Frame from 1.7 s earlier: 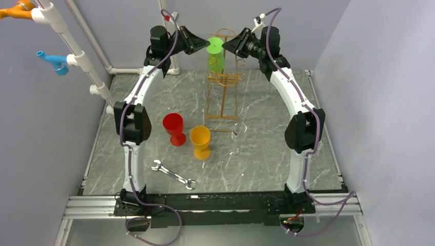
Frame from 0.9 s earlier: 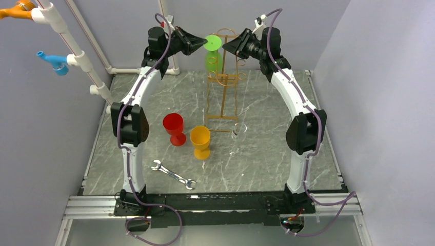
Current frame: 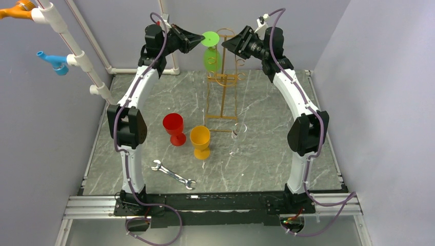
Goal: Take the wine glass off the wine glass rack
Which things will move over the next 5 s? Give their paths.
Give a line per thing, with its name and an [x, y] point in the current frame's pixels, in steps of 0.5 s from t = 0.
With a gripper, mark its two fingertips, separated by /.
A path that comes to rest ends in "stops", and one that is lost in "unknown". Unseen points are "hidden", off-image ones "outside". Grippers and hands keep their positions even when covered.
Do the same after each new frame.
green plastic wine glass: [211, 54] [209, 55] [205, 56] [202, 55] [198, 53] [195, 49] [195, 42] [200, 40] [204, 38] stops
robot's left gripper: [203, 37]/[203, 37] [201, 37]/[201, 37] [198, 40]/[198, 40] [196, 41]/[196, 41] [192, 38]/[193, 38] [191, 40]/[191, 40] [193, 44]/[193, 44] [198, 52]/[198, 52] [203, 62]/[203, 63] stops
robot's right gripper: [223, 44]/[228, 48] [222, 42]/[229, 48] [222, 42]/[230, 48] [222, 42]/[230, 48] [223, 41]/[230, 47] [224, 34]/[230, 42] [225, 33]/[227, 44] [216, 40]/[218, 51] [207, 47]/[209, 55] [202, 52]/[203, 56] [201, 54]/[201, 55]

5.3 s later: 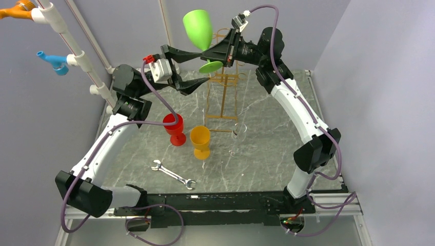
green plastic wine glass: [201, 36] [201, 38] [204, 45] [207, 56] [202, 70] [198, 75] [194, 79] [192, 83] [191, 82] [190, 81] [181, 70]
robot's left gripper: [202, 54]/[209, 76] [198, 51]/[208, 79] [190, 41]/[203, 66] [179, 32]/[193, 50] [172, 34]/[182, 40] [172, 50]/[178, 51] [174, 62]/[179, 63] [178, 68]/[180, 68] [179, 69]/[179, 69] [177, 67]/[177, 67] [166, 53]/[166, 53]
robot's right gripper: [201, 54]/[201, 56] [201, 56]/[201, 57] [205, 64]/[205, 64] [211, 76]/[212, 75] [205, 88]/[206, 86] [200, 95]/[201, 93] [198, 96]/[199, 93] [198, 99]/[199, 96] [198, 99]/[199, 96] [193, 105]/[199, 87] [195, 108]/[203, 86]

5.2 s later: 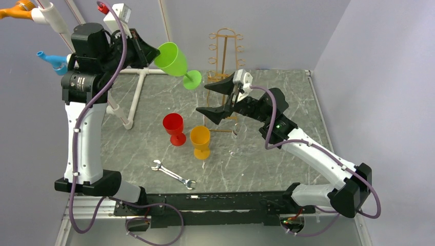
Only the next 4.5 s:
green plastic wine glass: [175, 63] [157, 69] [154, 88] [154, 105] [154, 114] [154, 117] [152, 119] stops
robot's left gripper: [158, 51]/[158, 51] [141, 59]/[141, 59] [139, 79]/[139, 79] [140, 97]/[140, 97] [140, 108]/[140, 108] [139, 111]/[140, 111] [137, 112]/[142, 110] [128, 108]/[145, 103] [130, 97]/[150, 93] [159, 88]/[178, 91]
robot's right gripper: [196, 108]/[204, 87] [192, 112]/[199, 94] [191, 116]/[198, 98] [192, 116]/[200, 98] [193, 118]/[201, 100] [193, 118]/[200, 100] [193, 119]/[200, 101] [194, 115]/[204, 98] [211, 104]/[227, 95] [245, 99]/[266, 95]

